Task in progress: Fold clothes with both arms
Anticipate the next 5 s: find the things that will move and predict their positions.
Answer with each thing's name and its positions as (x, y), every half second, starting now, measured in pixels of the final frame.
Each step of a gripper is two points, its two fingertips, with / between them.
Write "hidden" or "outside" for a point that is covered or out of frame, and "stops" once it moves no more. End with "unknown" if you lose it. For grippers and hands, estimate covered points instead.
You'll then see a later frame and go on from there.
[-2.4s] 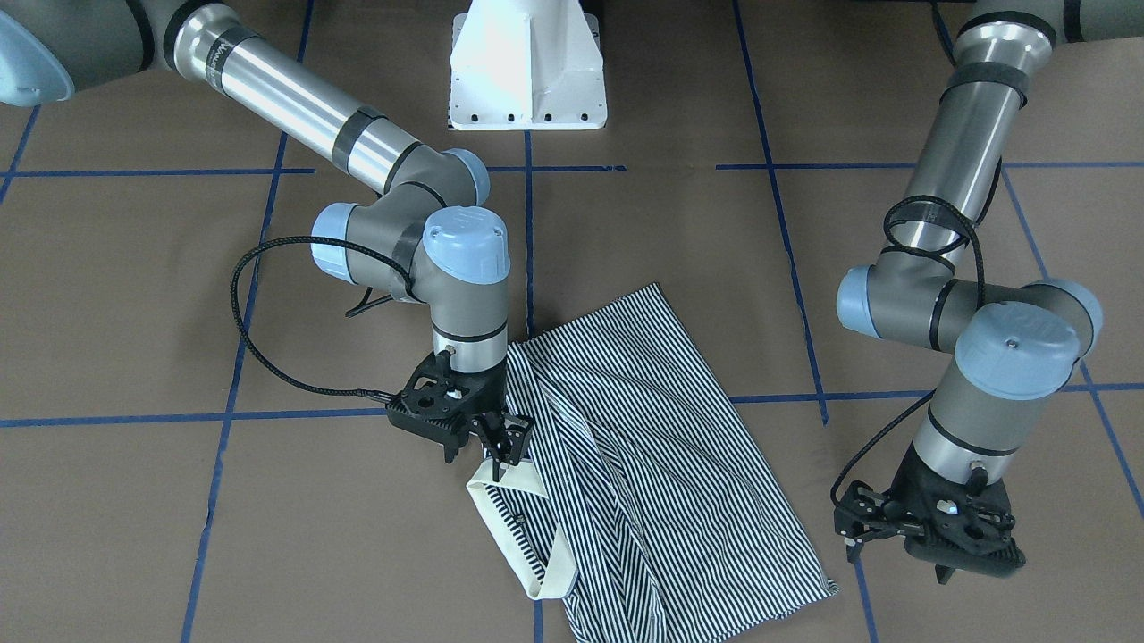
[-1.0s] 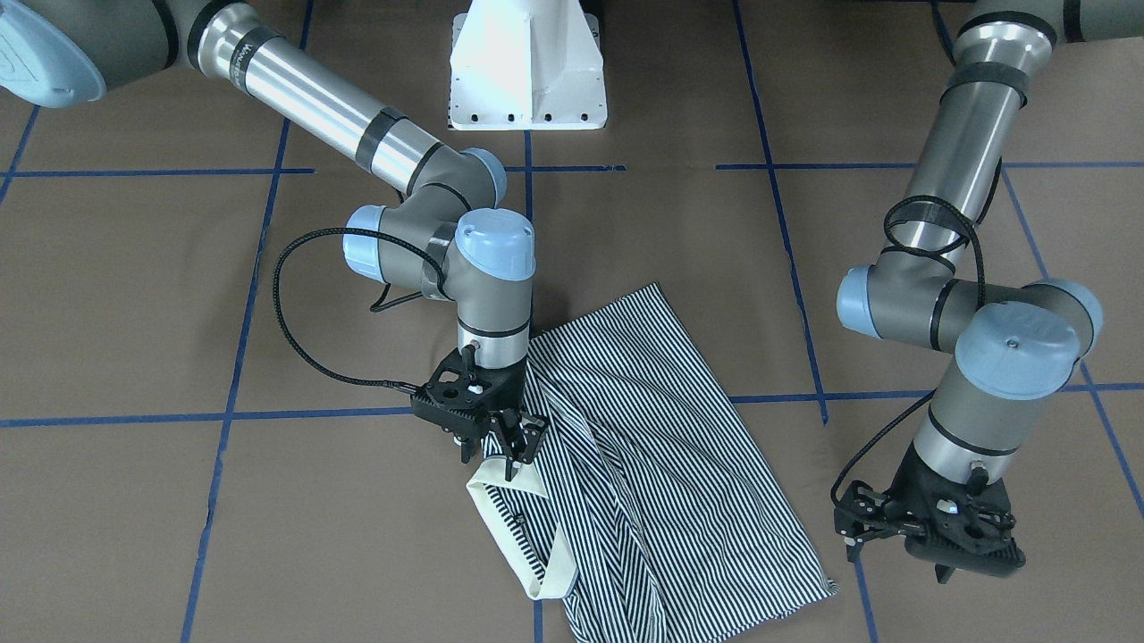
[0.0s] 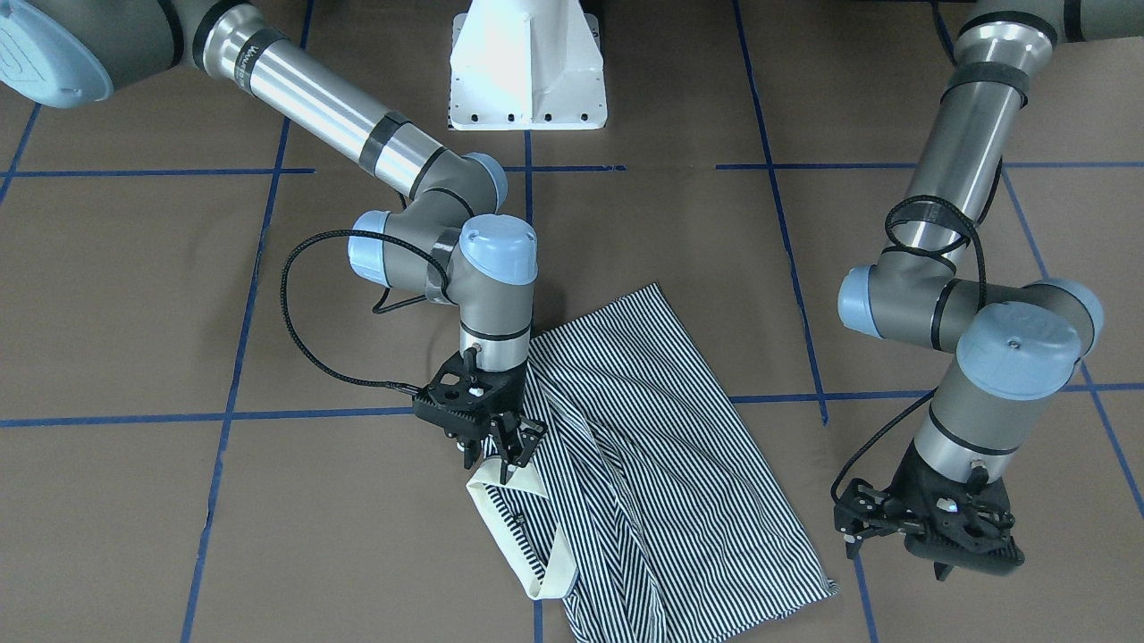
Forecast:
striped shirt with white collar: (647, 479) (644, 475) (641, 472) (629, 466) (587, 452) (558, 441) stops
robot's right gripper: (506, 481)/(473, 467) (501, 479)/(484, 472) (506, 472)/(501, 470) (479, 436)/(474, 434) (436, 392)/(432, 391) (432, 380)/(413, 377) (459, 317)/(392, 317) (486, 280)/(428, 292) (493, 279)/(450, 293) (494, 284)/(458, 296) (510, 290)/(476, 302)

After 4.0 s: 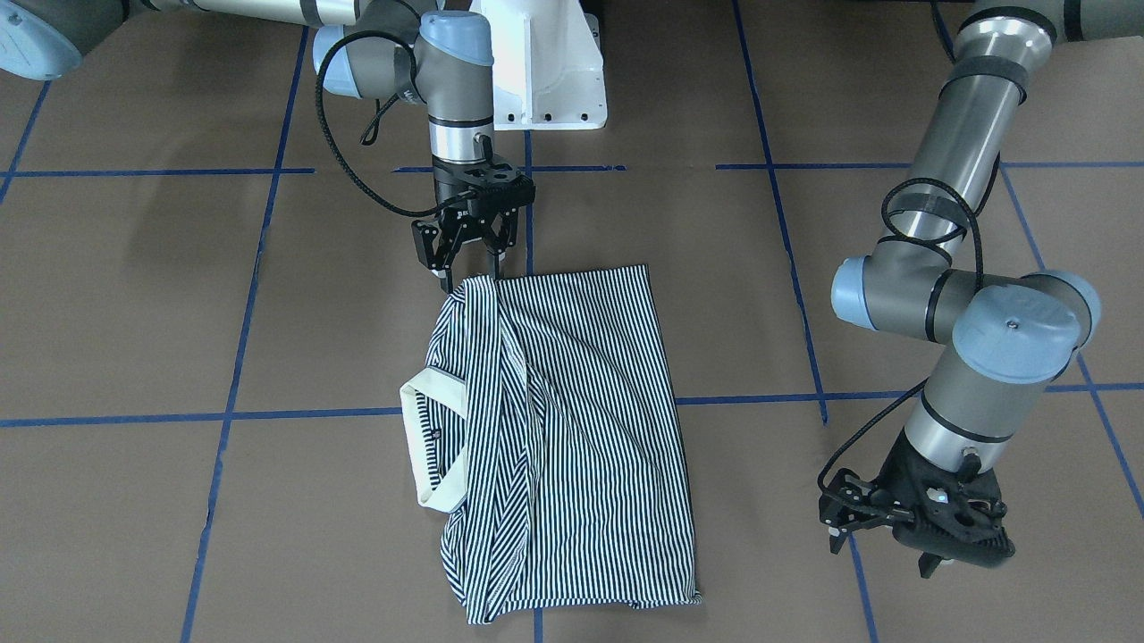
robot's right gripper: (493, 279)/(451, 293) (495, 284)/(458, 296) (510, 290)/(476, 302) (509, 290)/(476, 302) (502, 290)/(473, 300) (497, 292)/(477, 299) (485, 295)/(484, 296) (471, 297)/(471, 297) (413, 291)/(413, 291) (418, 278)/(410, 280) (440, 265)/(382, 279)

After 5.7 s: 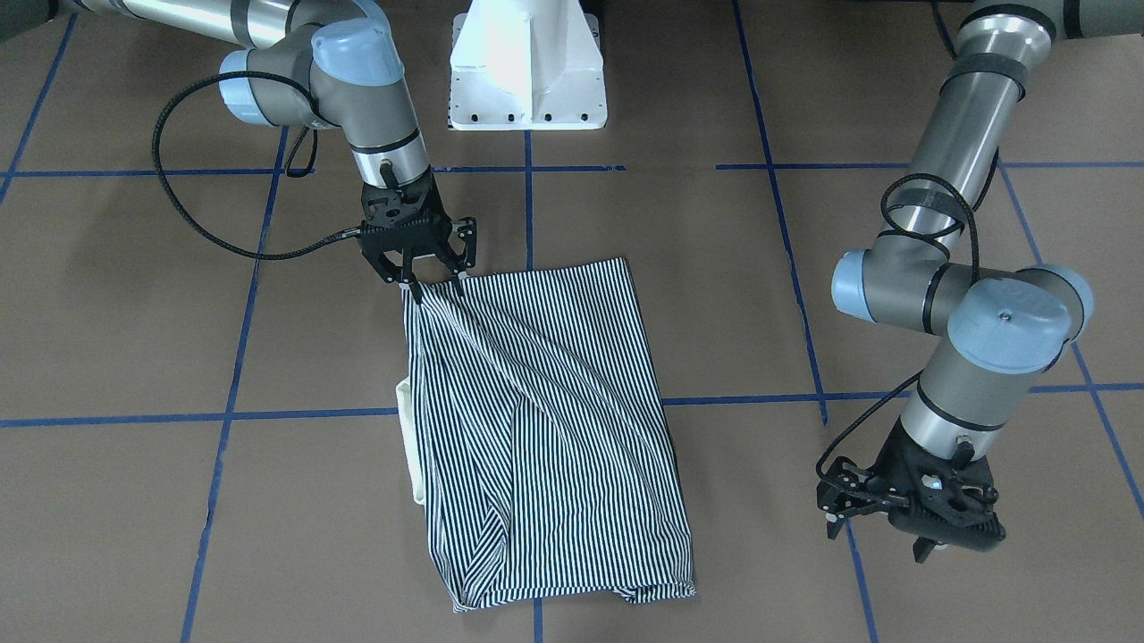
robot's left gripper: (912, 555)/(832, 533) (910, 552)/(831, 529) (909, 551)/(830, 529) (908, 550)/(829, 528) (907, 550)/(829, 527) (907, 550)/(829, 527) (909, 548)/(831, 526) (909, 548)/(831, 526) (908, 548)/(830, 526) (871, 525)/(796, 501) (759, 400)/(697, 381)
robot's right gripper: (461, 294)/(422, 302) (459, 310)/(427, 316) (452, 309)/(415, 315) (448, 310)/(415, 315) (442, 312)/(425, 314) (432, 313)/(432, 313) (427, 308)/(427, 308) (428, 293)/(428, 293) (419, 277)/(416, 277) (449, 250)/(394, 253) (433, 252)/(372, 260)

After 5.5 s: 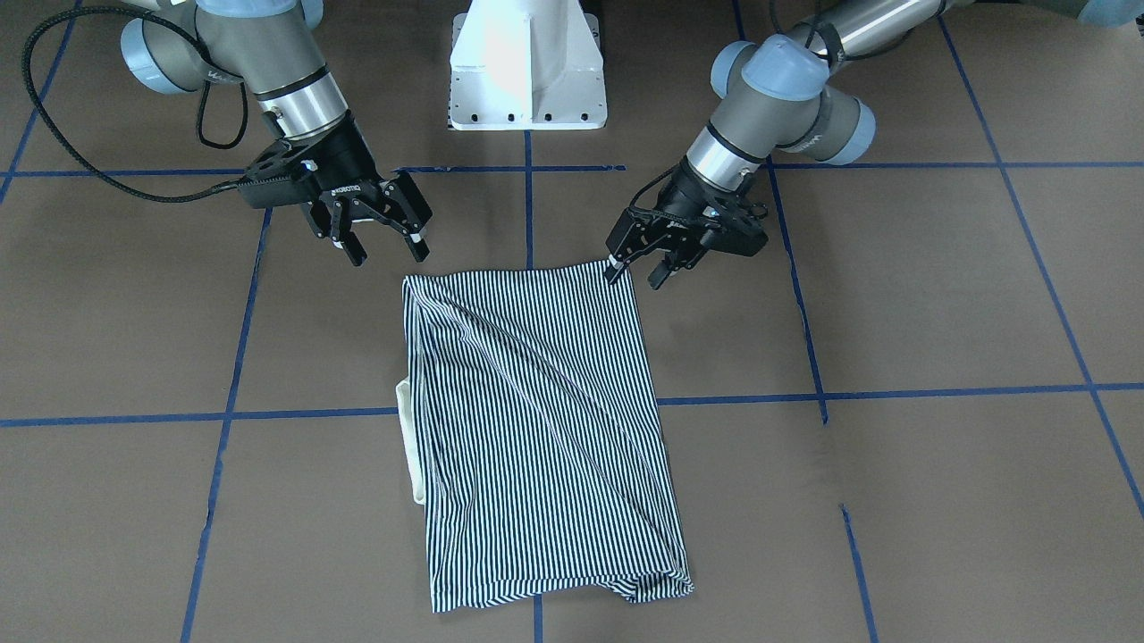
robot's left gripper: (653, 286)/(608, 280) (629, 271)/(602, 272) (637, 271)/(609, 274) (627, 263)/(600, 266) (625, 264)/(599, 266) (621, 264)/(595, 267) (627, 268)/(601, 272) (626, 268)/(603, 273) (616, 272)/(613, 272) stops
robot's right gripper: (423, 260)/(365, 264) (422, 261)/(365, 265) (421, 262)/(364, 266) (420, 262)/(363, 266) (419, 262)/(363, 266) (419, 263)/(362, 266) (418, 263)/(362, 267) (418, 263)/(362, 267) (416, 264)/(359, 268) (411, 275)/(362, 270) (428, 270)/(389, 254)

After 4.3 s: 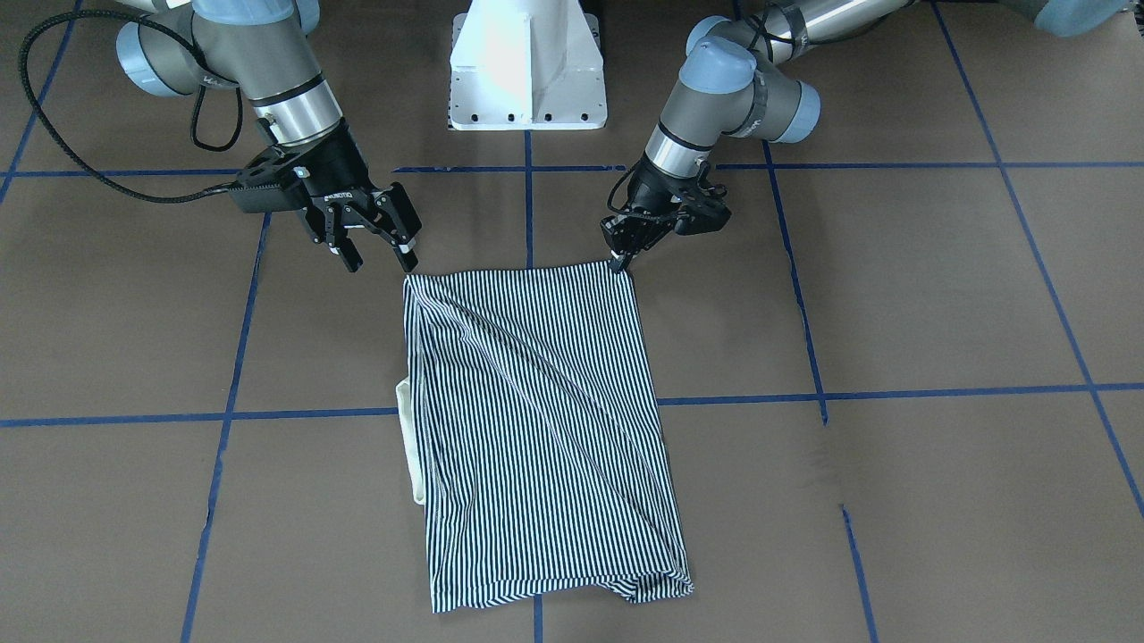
striped shirt with white collar: (542, 434) (542, 434) (542, 434) (542, 434) (542, 434) (542, 434) (542, 434) (542, 434) (542, 431) (536, 330) (532, 263)
robot's left gripper: (615, 271)/(614, 272) (614, 272)/(613, 272) (612, 271)/(611, 271) (609, 270)/(608, 270) (609, 270)/(608, 270) (610, 270)/(609, 270) (611, 270)/(609, 270) (610, 270)/(608, 270) (607, 258)/(606, 258) (610, 167)/(609, 167) (624, 117)/(622, 117)
robot's right gripper: (412, 270)/(360, 270) (421, 273)/(378, 260) (439, 277)/(404, 256) (452, 292)/(420, 269) (464, 308)/(432, 285) (467, 307)/(435, 284) (466, 305)/(438, 286) (455, 297)/(454, 296) (462, 283)/(461, 282) (460, 180)/(458, 179) (451, 137)/(450, 136)

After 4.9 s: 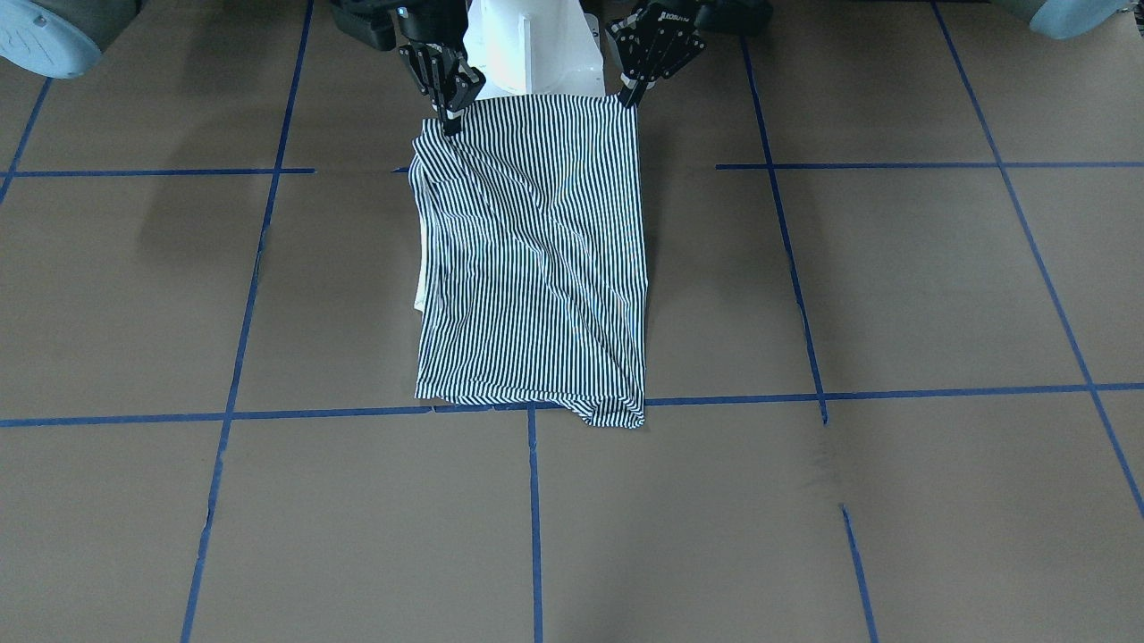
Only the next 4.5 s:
striped shirt with white collar: (533, 257) (531, 278) (531, 314) (531, 333) stops
robot's left gripper: (627, 109)/(625, 109) (613, 168)/(612, 168) (620, 264)/(618, 265) (618, 328)/(616, 329) (624, 361)/(623, 361) (629, 369)/(627, 370) (631, 370)/(629, 371) (631, 371)/(629, 371) (656, 382)/(633, 384) (720, 394)/(653, 387)
robot's right gripper: (453, 134)/(452, 133) (450, 167)/(448, 166) (452, 249)/(451, 248) (468, 324)/(466, 323) (466, 356)/(465, 355) (463, 361)/(461, 360) (460, 362)/(458, 361) (457, 364)/(455, 363) (465, 369)/(446, 359) (524, 327)/(464, 317)

